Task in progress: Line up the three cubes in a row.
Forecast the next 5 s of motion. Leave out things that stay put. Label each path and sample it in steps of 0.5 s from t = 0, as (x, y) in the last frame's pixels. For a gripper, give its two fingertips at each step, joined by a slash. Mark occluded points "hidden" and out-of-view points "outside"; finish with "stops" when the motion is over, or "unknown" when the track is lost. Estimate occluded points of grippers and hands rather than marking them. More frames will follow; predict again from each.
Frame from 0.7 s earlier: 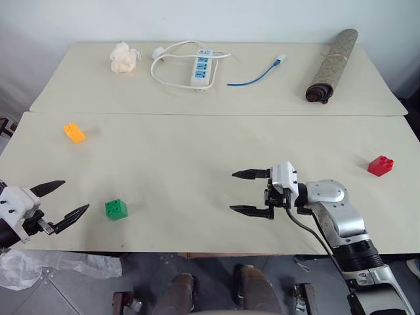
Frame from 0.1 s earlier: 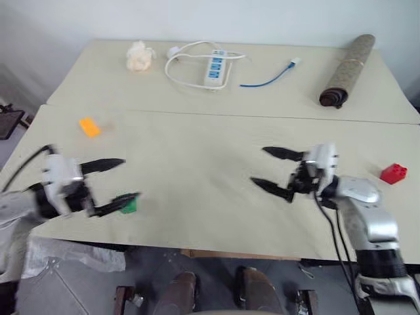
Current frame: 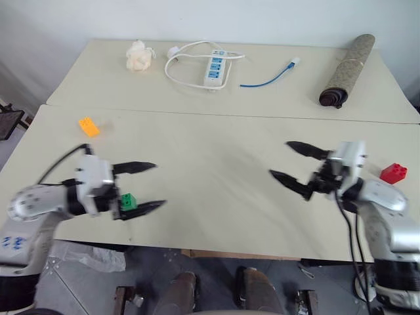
red cube block: (393, 174) (382, 167) (375, 162) (373, 160) (354, 152) (276, 161) (245, 181) (244, 184) stops
green cube block: (127, 203) hidden hidden hidden hidden hidden hidden hidden (118, 207) (114, 210) (129, 197)
yellow-orange cube block: (89, 127) (83, 132) (78, 135) (77, 135) (76, 135) (76, 134) (75, 134) (76, 133) (79, 133) (73, 135) (75, 134)
left gripper: (157, 165)/(167, 201) (185, 173)/(192, 208) (201, 178)/(206, 213) (198, 178)/(204, 213) (196, 179)/(202, 214) (191, 180)/(198, 214) (185, 180)/(193, 215) (125, 198)/(141, 226) (30, 228)/(57, 244) (89, 207)/(107, 229) (125, 186)/(136, 206)
right gripper: (285, 142)/(269, 171) (368, 156)/(341, 171) (410, 163)/(381, 170) (393, 159)/(372, 165) (362, 150)/(348, 156) (282, 155)/(275, 167) (249, 172)/(246, 190) (247, 175)/(247, 202) (246, 176)/(251, 214) (253, 180)/(260, 217) (263, 183)/(268, 220)

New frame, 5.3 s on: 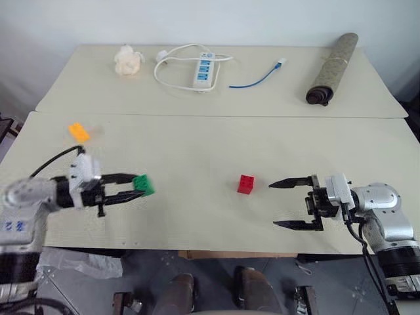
green cube block: (143, 185) (199, 177) (200, 181) (198, 181) (199, 181) (201, 181) (198, 182) stops
yellow-orange cube block: (79, 133) (77, 133) (80, 132) (76, 133) (77, 133) (80, 131) (76, 133) (74, 134) (74, 134) (91, 127) (148, 177)
left gripper: (139, 177)/(145, 192) (199, 168)/(201, 182) (203, 171)/(202, 190) (165, 155)/(171, 181) (91, 160)/(114, 171) (9, 215)/(45, 202) (43, 155)/(68, 150) (61, 137)/(82, 131) (68, 136)/(81, 131) (81, 129)/(96, 128) (144, 168)/(148, 183)
right gripper: (268, 186)/(273, 222) (278, 190)/(280, 226) (275, 189)/(274, 226) (268, 184)/(266, 219) (258, 170)/(253, 204) (251, 155)/(244, 188) (249, 149)/(240, 183) (244, 153)/(235, 187) (244, 153)/(234, 187) (250, 161)/(240, 194) (259, 166)/(249, 198)

